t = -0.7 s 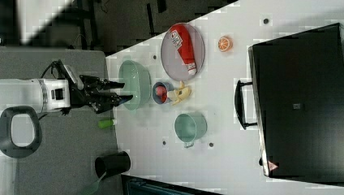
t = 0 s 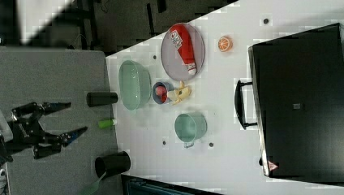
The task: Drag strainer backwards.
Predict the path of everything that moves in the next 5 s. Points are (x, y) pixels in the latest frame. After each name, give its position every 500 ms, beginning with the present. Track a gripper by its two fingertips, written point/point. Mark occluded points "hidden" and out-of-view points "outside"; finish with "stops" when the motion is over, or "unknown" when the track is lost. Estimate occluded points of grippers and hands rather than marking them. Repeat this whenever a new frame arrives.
green oval strainer: (135, 85) (135, 85) (135, 85) (135, 85) (135, 86) (135, 86) (136, 91) (136, 95) (138, 103) (139, 113) (141, 123)
robot gripper: (71, 105)/(88, 128) (89, 102)/(100, 123) (107, 99)/(113, 118) (121, 95)/(123, 113) (129, 91)/(130, 109) (137, 86)/(137, 105) (140, 92)/(139, 110) (141, 99)/(139, 116) (142, 108)/(140, 124) (144, 118)/(142, 135) (145, 127)/(144, 145)

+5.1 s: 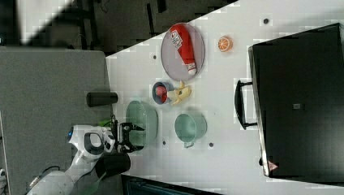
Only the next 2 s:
green oval strainer: (141, 126) (142, 136) (143, 139) (143, 141) (144, 143)
robot gripper: (145, 130)/(144, 147) (147, 140)/(146, 157) (142, 140)/(142, 157) (138, 140)/(138, 157) (135, 140)/(137, 157)

